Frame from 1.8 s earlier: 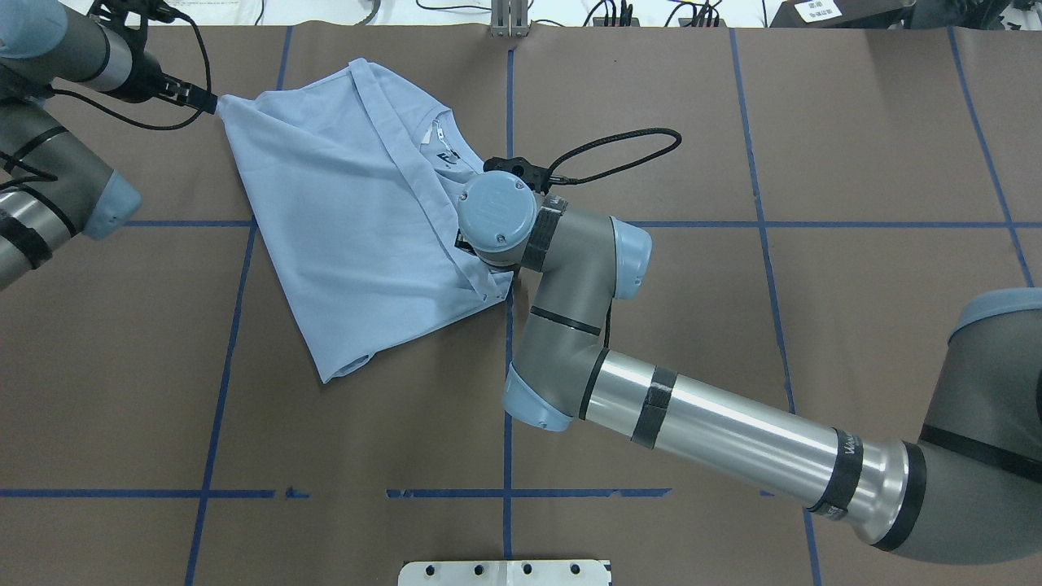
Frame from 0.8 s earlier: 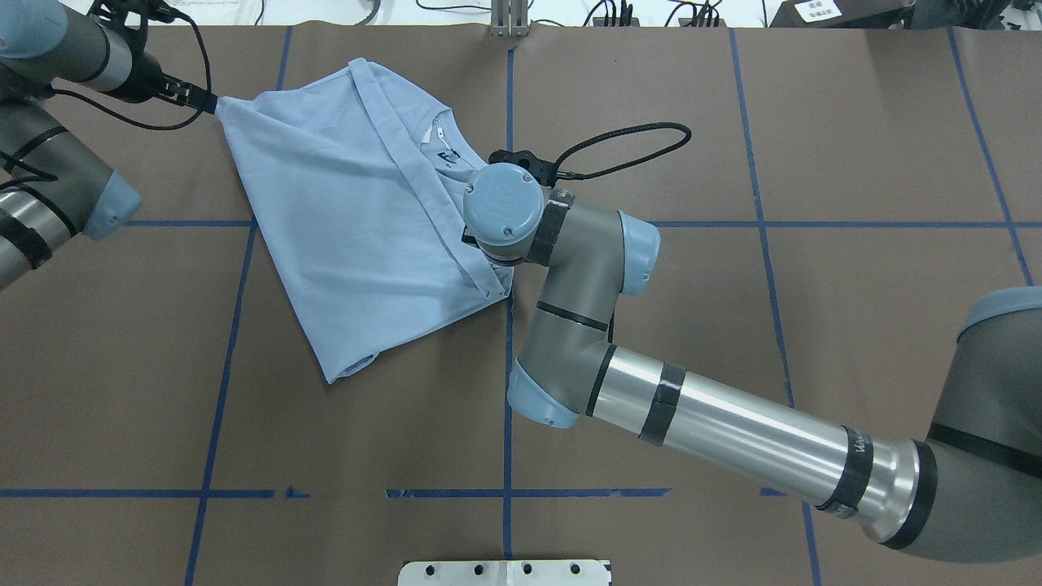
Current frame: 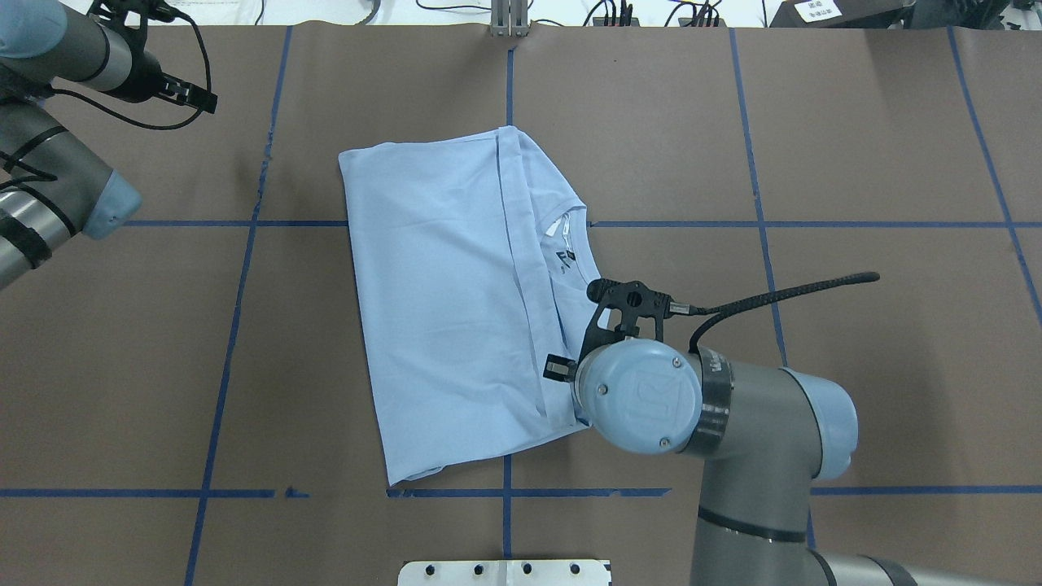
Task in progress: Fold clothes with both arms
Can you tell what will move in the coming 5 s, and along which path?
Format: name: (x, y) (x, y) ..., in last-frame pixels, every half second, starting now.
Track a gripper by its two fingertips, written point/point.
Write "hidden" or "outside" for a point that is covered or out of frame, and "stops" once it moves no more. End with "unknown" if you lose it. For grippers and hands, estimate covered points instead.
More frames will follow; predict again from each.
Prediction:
light blue shirt: (471, 306) (481, 322) (482, 324) (482, 324) (482, 324) (482, 324) (482, 324) (483, 324) (490, 329) (499, 336) (500, 337)
robot's left gripper: (160, 90)/(214, 108) (162, 87)/(216, 106) (160, 115)/(213, 128) (164, 154)/(216, 161) (165, 159)/(216, 165) (165, 159)/(217, 165) (166, 160)/(217, 166) stops
robot's right gripper: (590, 375)/(591, 376) (586, 426)/(590, 427) (553, 400)/(612, 409) (545, 418)/(605, 414) (550, 449)/(586, 435) (550, 461)/(581, 448) (566, 453)/(566, 453) (574, 446)/(574, 446) (626, 454)/(626, 454) (625, 475)/(637, 473) (584, 444)/(637, 433)

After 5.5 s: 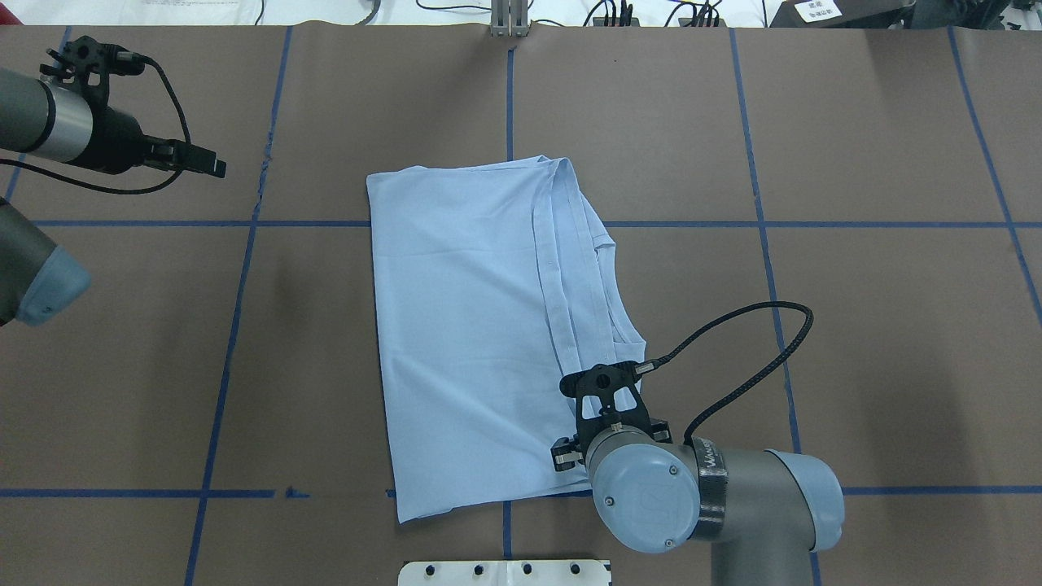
robot's right gripper: (579, 437)/(624, 426) (598, 438)/(598, 437) (597, 436)/(597, 436) (607, 434)/(608, 434) (593, 453)/(627, 451) (570, 411)/(634, 403) (562, 370)/(623, 357) (569, 374)/(628, 360) (585, 365)/(643, 348) (621, 350)/(680, 332) (589, 317)/(648, 300)

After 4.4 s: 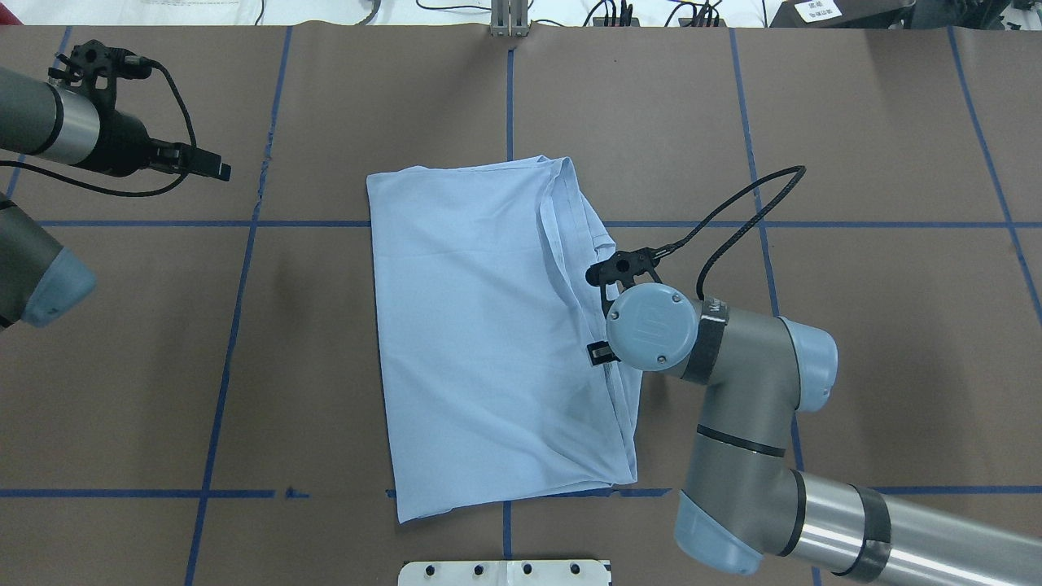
robot's left gripper: (177, 167)/(228, 174) (178, 167)/(229, 174) (178, 167)/(229, 174) (179, 167)/(230, 174) (179, 166)/(231, 174) (181, 166)/(232, 173) (212, 191)/(263, 192) (268, 302)/(320, 291) (337, 415)/(387, 389) (360, 463)/(404, 434) (376, 482)/(421, 455)
robot's right gripper: (612, 352)/(670, 334) (609, 331)/(668, 314) (548, 275)/(605, 262) (548, 259)/(603, 247) (565, 253)/(620, 239) (610, 239)/(665, 221) (610, 247)/(668, 237) (610, 308)/(668, 318) (601, 373)/(657, 393) (600, 382)/(653, 403) (598, 382)/(652, 403)

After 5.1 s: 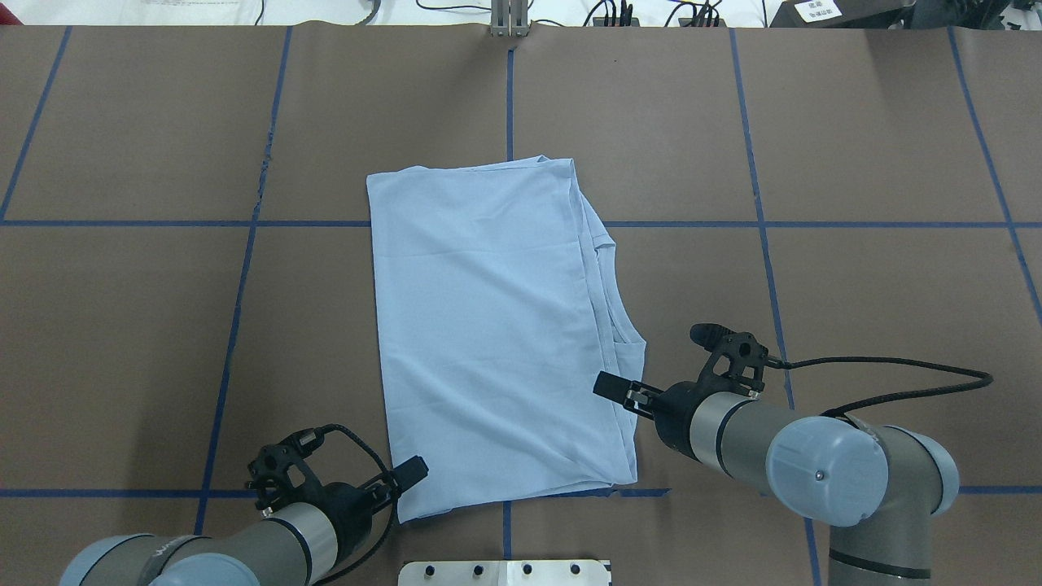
robot's left gripper: (378, 487)/(422, 461) (387, 504)/(431, 477) (400, 507)/(441, 481) (400, 509)/(441, 484) (402, 509)/(440, 485) (415, 503)/(434, 491) (430, 498)/(431, 497) stops
robot's right gripper: (598, 382)/(652, 403) (598, 381)/(651, 403) (598, 381)/(652, 403) (598, 382)/(651, 403) (597, 382)/(651, 403) (595, 386)/(647, 408) (593, 401)/(637, 429) (576, 425)/(623, 457) (574, 441)/(622, 473) (575, 449)/(622, 481) (572, 446)/(615, 477)

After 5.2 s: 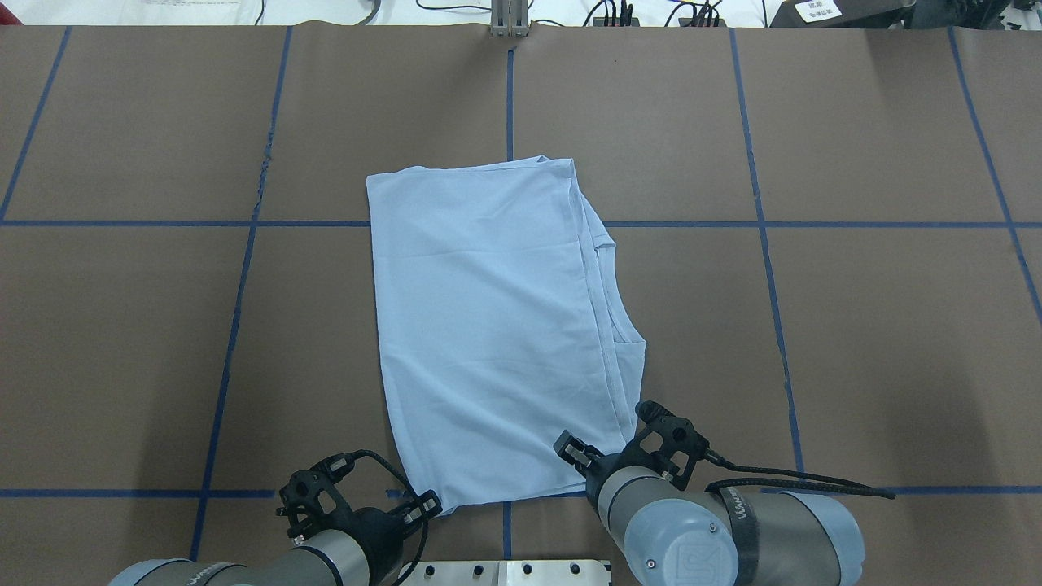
robot's right gripper: (571, 444)/(613, 474) (568, 438)/(608, 467) (572, 439)/(589, 453) (584, 440)/(591, 446) (581, 427)/(631, 457) (588, 422)/(643, 454) (594, 423)/(643, 450) (596, 424)/(642, 450) (598, 426)/(640, 449) (599, 427)/(635, 448) (610, 433)/(617, 437)

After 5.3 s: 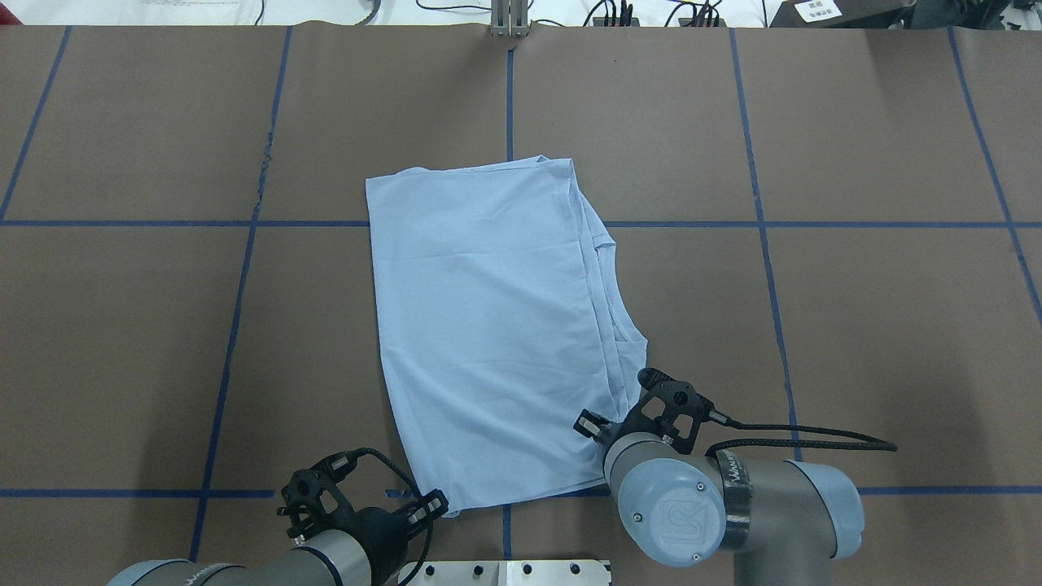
light blue shirt: (500, 337) (495, 347) (493, 380) (485, 333) (485, 319) (484, 314) stops
robot's left gripper: (441, 497)/(443, 496) (441, 503)/(442, 502) (410, 508)/(411, 507) (393, 398)/(395, 397) (378, 304)/(380, 304) (375, 267)/(376, 266) (375, 268)/(376, 268) (362, 267)/(385, 263) (328, 248)/(385, 243) stops
robot's right gripper: (610, 429)/(613, 430) (601, 422)/(603, 424) (616, 432)/(619, 434) (589, 370)/(592, 372) (564, 290)/(567, 291) (557, 267)/(559, 269) (555, 260)/(558, 261) (536, 240)/(557, 252) (503, 247)/(556, 270) (495, 303)/(554, 306) (502, 302)/(559, 298)

